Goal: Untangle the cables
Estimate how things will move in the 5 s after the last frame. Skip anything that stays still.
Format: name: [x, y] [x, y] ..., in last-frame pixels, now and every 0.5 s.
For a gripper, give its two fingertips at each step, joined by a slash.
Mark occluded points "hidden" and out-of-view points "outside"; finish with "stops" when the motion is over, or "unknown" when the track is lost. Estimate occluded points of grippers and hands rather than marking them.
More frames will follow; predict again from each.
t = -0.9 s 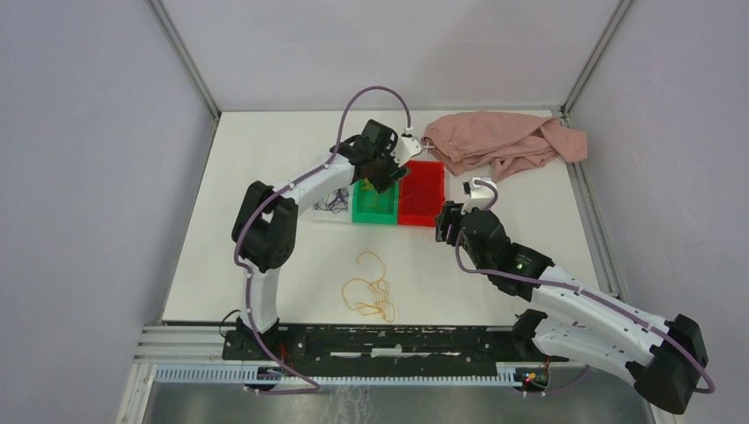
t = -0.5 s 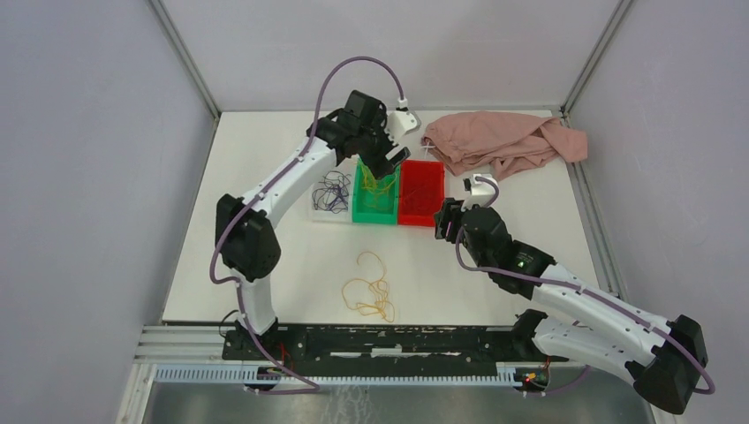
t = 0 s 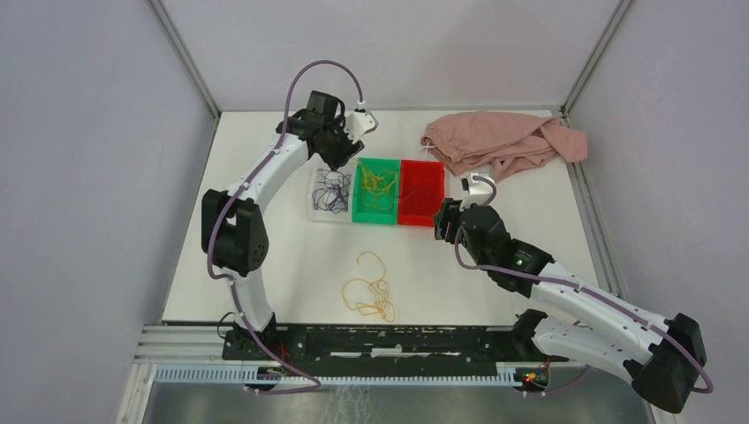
long yellow cable: [369, 292] [369, 292] [369, 292] [369, 292] [369, 292] [369, 292] [369, 292] [369, 292] [369, 292] [372, 245] [375, 182]
robot's left gripper: [337, 150]/[346, 164] [343, 159]/[348, 172] [351, 162]/[355, 179] [345, 162]/[347, 180] [352, 162]/[352, 162] [383, 178]/[383, 178] [374, 185]/[377, 190] [368, 155]/[383, 181] [322, 144]/[344, 170] [291, 143]/[320, 166] [278, 140]/[310, 160]
robot's right gripper: [435, 215]/[455, 214] [436, 215]/[455, 213] [438, 213]/[455, 212] [438, 213]/[454, 212] [440, 212]/[454, 211] [441, 211]/[455, 210] [443, 212]/[457, 212] [422, 222]/[441, 219] [377, 291]/[392, 281] [382, 290]/[382, 290] [387, 184]/[387, 184]

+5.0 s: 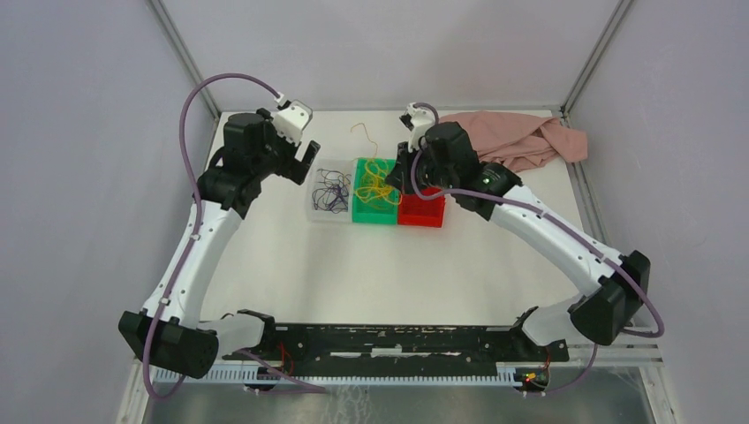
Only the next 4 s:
long yellow cable: [376, 177] [375, 180] [376, 190] [377, 195] [376, 190] stops
robot's left gripper: [278, 140]/[310, 160] [271, 139]/[304, 157] [259, 141]/[293, 156] [250, 151]/[284, 164] [259, 169]/[291, 181] [283, 207]/[310, 217] [278, 202]/[306, 207] [264, 204]/[294, 204] [263, 199]/[294, 198]
robot's right gripper: [387, 180]/[387, 180] [386, 172]/[386, 172] [377, 189]/[377, 189] [373, 191]/[385, 187] [413, 176]/[449, 170] [519, 214]/[552, 228] [526, 210]/[557, 226] [503, 206]/[535, 213] [500, 201]/[532, 207]

